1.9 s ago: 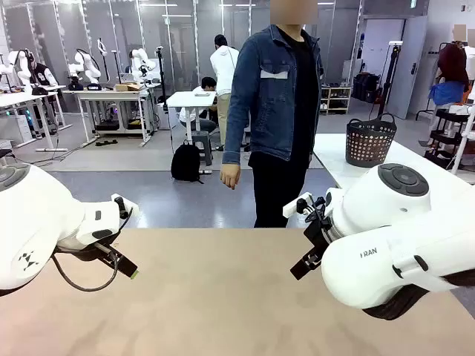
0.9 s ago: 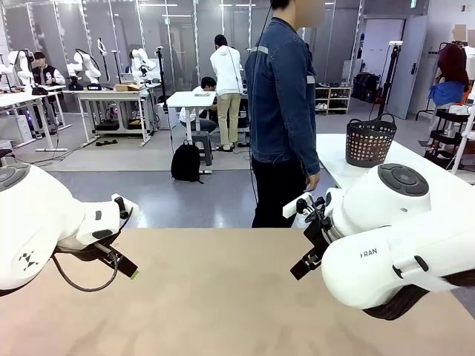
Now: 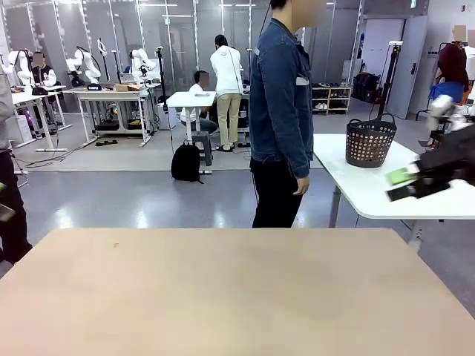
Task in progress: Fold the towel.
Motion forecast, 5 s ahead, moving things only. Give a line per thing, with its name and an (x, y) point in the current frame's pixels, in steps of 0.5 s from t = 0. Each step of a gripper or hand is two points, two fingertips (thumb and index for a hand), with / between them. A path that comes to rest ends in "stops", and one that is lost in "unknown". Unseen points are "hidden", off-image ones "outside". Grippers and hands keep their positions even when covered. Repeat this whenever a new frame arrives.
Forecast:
black perforated basket: (370, 143) (370, 143) (370, 143) (366, 143) (343, 147) (306, 163) (304, 186) (344, 222) (348, 224) stops
pink towel: (369, 148) (369, 148) (369, 148) (366, 148) (343, 151) (306, 169) (304, 192) (342, 228) (345, 235) (346, 235) (320, 166)
hand on the left: (306, 191)/(298, 195) (312, 184)/(305, 188) (340, 146)/(338, 152) (353, 127)/(361, 136) (316, 138)/(323, 146) (272, 141)/(280, 153) (268, 153)/(273, 168) (301, 179)/(304, 193) (335, 207)/(334, 217) (359, 210)/(360, 220) (297, 142)/(299, 155)
hand on the right: outside outside outside (357, 113)/(362, 118) (345, 120)/(354, 120) (309, 132)/(319, 133) (313, 147)/(324, 151) (355, 176)/(370, 183) (360, 179)/(374, 188) (363, 180)/(379, 189) (364, 179)/(381, 188)
robot's left gripper: (15, 203)/(23, 223) outside stops
robot's right gripper: (378, 199)/(376, 184) (451, 212)/(467, 186) outside stops

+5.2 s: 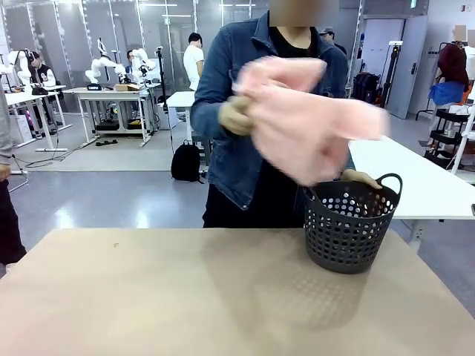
pink towel: (303, 121) (212, 250) (209, 252) (207, 255) (208, 249) (212, 237) (208, 224) (209, 221) (213, 221) (216, 221) (218, 219)
hand on the left: (252, 100)/(252, 115) (196, 196)/(191, 211) (193, 183)/(190, 196) (190, 170)/(188, 181) (187, 167)/(187, 180) (184, 171)/(186, 190) (164, 155)/(164, 168) (148, 154)/(149, 167) (135, 159)/(136, 172) (121, 164)/(124, 178) (119, 160)/(122, 173)
hand on the right: (364, 179)/(381, 188) (366, 180)/(382, 188) (307, 204)/(323, 213) (248, 228)/(264, 238) (237, 208)/(248, 217) (258, 157)/(260, 163) (251, 127)/(249, 132) (266, 131)/(262, 138) (289, 142)/(283, 151) (311, 153)/(304, 165) (317, 154)/(310, 166)

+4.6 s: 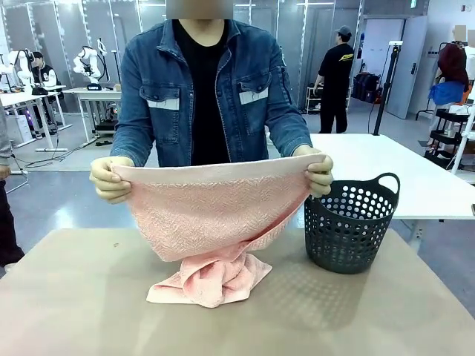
pink towel: (217, 221) (218, 218) (219, 215) (220, 213) (220, 211) (220, 209) (220, 206) stops
hand on the left: (119, 165)/(121, 179) (120, 158)/(122, 171) (120, 152)/(123, 164) (121, 146)/(124, 158) (119, 145)/(123, 156) (119, 142)/(122, 153) (119, 140)/(121, 150) (118, 139)/(120, 149) (118, 140)/(118, 151) stops
hand on the right: (315, 155)/(308, 168) (318, 153)/(311, 165) (320, 151)/(314, 163) (322, 150)/(316, 161) (322, 149)/(316, 160) (324, 146)/(317, 156) (325, 142)/(319, 151) (326, 139)/(321, 148) stops
robot's left gripper: outside outside outside (0, 153)/(6, 123) (5, 143)/(15, 107) (74, 122)/(84, 79) (111, 133)/(131, 100) (127, 144)/(144, 115) (136, 160)/(151, 134) (149, 162)/(149, 161) (148, 164)/(148, 164)
robot's right gripper: outside outside (447, 141)/(462, 153) (418, 133)/(429, 159) (412, 131)/(426, 158) (354, 100)/(365, 130) (321, 100)/(329, 129) (304, 117)/(310, 144) (295, 141)/(301, 166) (295, 168)/(295, 169) (294, 163)/(296, 172)

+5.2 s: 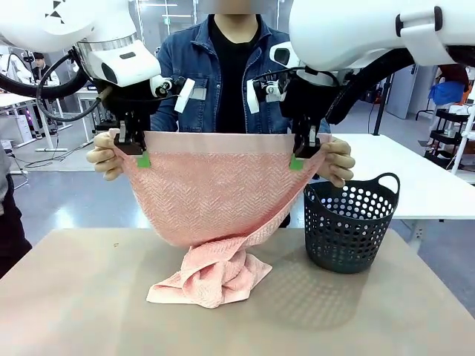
pink towel: (220, 202) (220, 204) (220, 204) (220, 204) (217, 198) (216, 194) (219, 190) (219, 181) (218, 169) (216, 165) (211, 189)
hand on the left: (116, 139)/(115, 153) (116, 145)/(122, 158) (156, 191)/(162, 204) (196, 238)/(201, 251) (214, 222)/(220, 233) (230, 149)/(231, 159) (237, 102)/(239, 111) (219, 78)/(223, 85) (185, 60)/(192, 66) (155, 56)/(164, 61) (139, 100)/(142, 110)
hand on the right: (329, 139)/(322, 148) (326, 146)/(321, 155) (297, 198)/(298, 209) (268, 250)/(275, 262) (262, 214)/(261, 226) (262, 130)/(257, 140) (278, 104)/(272, 112) (280, 100)/(275, 108) (271, 98)/(266, 107) (266, 96)/(261, 106) (282, 101)/(278, 109)

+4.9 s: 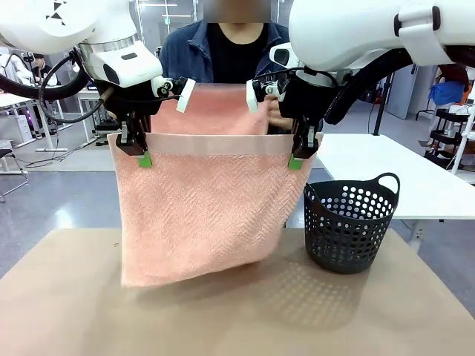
pink towel: (209, 187) (220, 195) (219, 203) (219, 204) (220, 204) (219, 203) (218, 200) (218, 197) stops
hand on the left: (145, 94)/(148, 104) (117, 122)/(117, 133) (119, 127)/(121, 133) (119, 128)/(123, 134) (120, 129)/(124, 135) (129, 125)/(127, 136) (133, 121)/(127, 132) (122, 115)/(123, 126) (119, 114)/(122, 123) (118, 113)/(122, 123) (124, 132)/(129, 143)
hand on the right: (273, 95)/(268, 102) (320, 125)/(319, 136) (318, 131)/(315, 139) (319, 131)/(315, 138) (319, 130)/(315, 137) (316, 128)/(310, 134) (316, 123)/(308, 129) (316, 117)/(309, 124) (317, 116)/(310, 125) (317, 115)/(309, 126) (311, 136)/(302, 148)
robot's left gripper: (148, 166)/(148, 166) (148, 166)/(148, 166) (148, 166)/(148, 166) (148, 167)/(149, 166) (144, 172)/(152, 155) (128, 142)/(138, 117) (120, 131)/(130, 99) (137, 135)/(147, 104) (149, 143)/(158, 119) (146, 148)/(153, 133) (149, 143)/(150, 139)
robot's right gripper: (294, 168)/(294, 168) (294, 168)/(294, 168) (294, 168)/(294, 168) (294, 168)/(294, 168) (293, 159)/(295, 173) (289, 130)/(290, 150) (294, 105)/(295, 138) (287, 110)/(288, 142) (279, 120)/(281, 148) (279, 135)/(280, 152) (279, 143)/(279, 147)

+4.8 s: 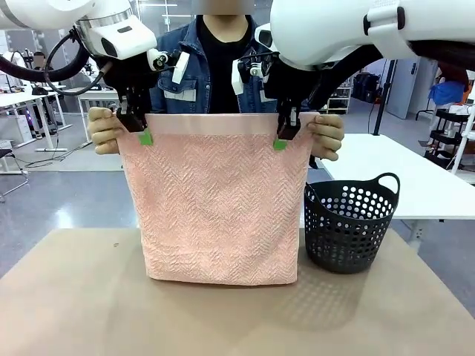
pink towel: (217, 195) (217, 196) (216, 197) (215, 195) (214, 183) (214, 177) (214, 157) (215, 159) (215, 162) (216, 161) (218, 159)
hand on the left: (118, 112)/(122, 122) (132, 163)/(139, 174) (143, 212)/(151, 225) (143, 244)/(143, 257) (146, 223)/(150, 236) (158, 200)/(162, 214) (131, 121)/(138, 130) (118, 112)/(120, 125) (116, 120)/(119, 136) (117, 119)/(128, 131) (119, 119)/(130, 130)
hand on the right: (317, 115)/(308, 125) (302, 168)/(294, 183) (292, 216)/(285, 235) (293, 237)/(292, 253) (285, 218)/(279, 230) (286, 200)/(281, 212) (300, 123)/(294, 130) (310, 117)/(303, 124) (312, 123)/(301, 130) stops

